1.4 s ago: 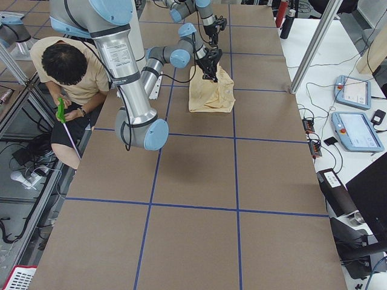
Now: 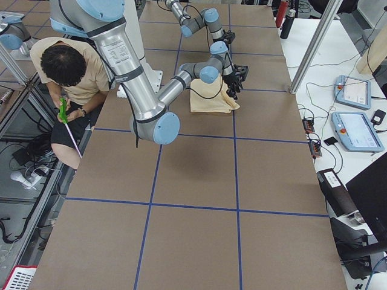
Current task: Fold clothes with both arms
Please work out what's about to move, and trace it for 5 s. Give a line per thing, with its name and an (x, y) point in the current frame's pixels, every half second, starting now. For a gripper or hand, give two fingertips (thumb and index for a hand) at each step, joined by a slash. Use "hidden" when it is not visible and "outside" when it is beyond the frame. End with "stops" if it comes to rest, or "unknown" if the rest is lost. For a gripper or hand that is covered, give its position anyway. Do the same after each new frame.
pale yellow garment: (213, 91) (213, 91) (212, 91) (212, 91) (212, 91) (215, 89) (223, 84) (230, 78) (235, 75) stops
green-handled reacher stick: (66, 121) (67, 125) (69, 128) (69, 130) (66, 125) (64, 121) (65, 117) (67, 114) (68, 112) stops
hand on the left: (66, 102)/(64, 108) (67, 105)/(64, 111) (68, 107)/(65, 115) (68, 108)/(65, 116) (64, 105)/(61, 113) (61, 103)/(58, 110) (59, 100)/(56, 109) (57, 98)/(55, 108) (56, 95)/(54, 103) (57, 90)/(53, 94) (58, 87)/(53, 89)
hand on the right: (65, 115)/(60, 120) (67, 117)/(63, 123) (69, 118)/(66, 126) (69, 118)/(67, 127) (67, 116)/(63, 124) (65, 114)/(60, 120) (65, 110)/(60, 115) (64, 106)/(60, 110) (64, 102)/(60, 107) (64, 99)/(59, 105) (64, 97)/(58, 104)
robot's left gripper: (227, 60)/(224, 65) (214, 56)/(209, 62) (199, 65)/(194, 70) (196, 68)/(192, 72) (194, 70)/(192, 73) (197, 70)/(196, 70) (218, 62)/(218, 62) (251, 61)/(251, 61) (262, 57)/(260, 61) (258, 50)/(252, 58) (254, 47)/(248, 55)
robot's right gripper: (238, 94)/(236, 99) (234, 95)/(231, 107) (234, 95)/(231, 107) (234, 94)/(231, 106) (234, 94)/(231, 107) (234, 94)/(231, 107) (234, 95)/(231, 107) (234, 95)/(231, 107) (234, 94)/(231, 106) (238, 85)/(232, 97) (234, 73)/(228, 82)

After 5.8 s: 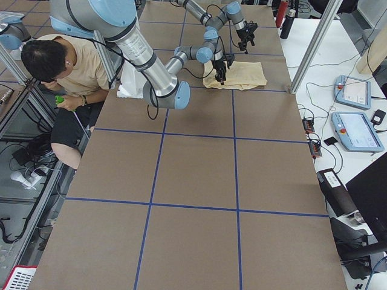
pale yellow garment: (235, 75) (235, 75) (235, 75) (229, 79) (223, 83) (217, 88) stops
robot's right gripper: (224, 81)/(222, 85) (223, 86)/(221, 88) (219, 86)/(218, 89) (217, 87)/(217, 87) (204, 95)/(204, 95) (199, 95)/(197, 98) (210, 85)/(208, 94) (209, 86)/(209, 94) (206, 90)/(207, 95) (206, 92)/(207, 95) (211, 94)/(211, 94)

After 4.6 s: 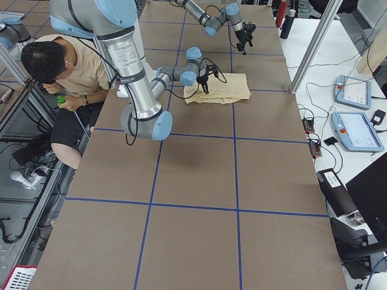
hand on the left: (59, 87)/(55, 89) (53, 86)/(48, 87) (46, 85)/(40, 85) (40, 84)/(33, 83) (49, 105)/(42, 108) (59, 126)/(51, 132) (65, 141)/(58, 149) (65, 145)/(60, 151) (61, 149)/(57, 154) (57, 155)/(53, 160) (59, 151)/(56, 158)
hand on the right: (64, 97)/(59, 106) (64, 97)/(59, 106) (65, 98)/(59, 106) (65, 98)/(59, 106) (63, 96)/(57, 103) (61, 94)/(56, 101) (60, 92)/(54, 99) (59, 91)/(53, 99) (59, 92)/(53, 98) outside outside
robot's left gripper: (251, 48)/(245, 55) (251, 48)/(244, 56) (250, 49)/(244, 56) (246, 49)/(240, 56) (220, 57)/(215, 61) (199, 67)/(195, 71) (189, 73)/(187, 76) (188, 74)/(186, 77) stops
robot's right gripper: (207, 93)/(207, 94) (211, 96)/(211, 96) (208, 105)/(207, 107) (211, 97)/(209, 107) (209, 94)/(207, 106) (208, 96)/(205, 108) (207, 96)/(205, 108) (207, 95)/(205, 108) (208, 95)/(205, 107) (207, 95)/(205, 107) (204, 90)/(201, 102)

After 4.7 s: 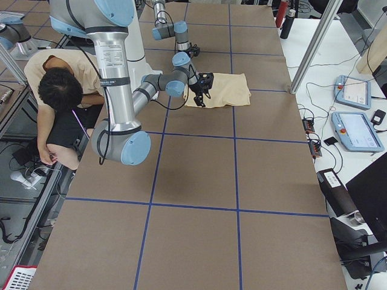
pale yellow garment: (217, 90) (217, 90) (217, 90) (217, 90) (217, 90) (217, 90) (217, 90) (218, 90) (218, 90) (214, 88) (206, 86)
hand on the left: (54, 158)/(51, 164) (64, 145)/(60, 153) (73, 134)/(68, 142) (76, 133)/(68, 141) (78, 133)/(74, 140) (81, 133)/(79, 139) (84, 133)/(84, 138) stops
robot's left gripper: (188, 76)/(188, 77) (188, 76)/(188, 76) (188, 76)/(188, 76) (188, 76)/(188, 76) (188, 76)/(188, 76) (188, 75)/(188, 76) (188, 75)/(188, 75) (188, 75)/(188, 75) (188, 75)/(188, 75) (188, 75)/(188, 75) (184, 67)/(184, 67)
robot's right gripper: (207, 94)/(204, 106) (200, 85)/(196, 97) (195, 81)/(191, 92) (192, 88)/(188, 98) (190, 90)/(187, 100) (190, 89)/(186, 99) (190, 90)/(186, 99) (190, 94)/(188, 97) (189, 95)/(189, 95) (189, 93)/(189, 93) (187, 81)/(187, 82)

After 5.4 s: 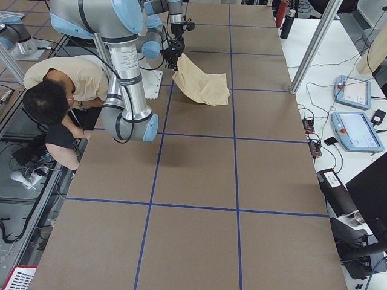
pale yellow garment: (200, 83) (202, 86) (205, 88) (209, 88) (211, 89) stops
hand on the left: (84, 134)/(84, 138) (84, 132)/(83, 138) (84, 132)/(83, 137) (83, 132)/(82, 138) (83, 132)/(83, 138) (83, 132)/(83, 138) (83, 132)/(83, 138) (83, 132)/(82, 138) (79, 124)/(78, 130) (76, 116)/(73, 121) (73, 110)/(70, 114)
robot's left gripper: (180, 57)/(180, 57) (182, 58)/(182, 59) (201, 62)/(200, 62) (216, 66)/(216, 66) (221, 69)/(220, 71) (228, 60)/(222, 66) (234, 51)/(228, 57) (243, 26)/(235, 32) (242, 2)/(235, 9) outside/(232, 4) outside
robot's right gripper: (177, 70)/(177, 71) (179, 72)/(179, 73) (199, 78)/(199, 78) (216, 81)/(216, 81) (226, 85)/(226, 86) (229, 76)/(225, 85) (229, 77)/(225, 87) (235, 91)/(234, 102) (231, 130)/(234, 145) (208, 171)/(210, 190) (195, 180)/(195, 201)

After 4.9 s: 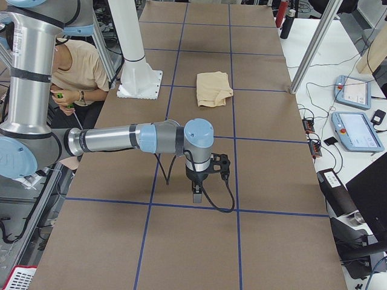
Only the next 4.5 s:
hand on the left: (73, 111)/(70, 115) (73, 108)/(69, 111) (73, 108)/(70, 112) (74, 115)/(74, 119) (76, 120)/(77, 125) (78, 125)/(78, 130) (80, 129)/(79, 134) stops

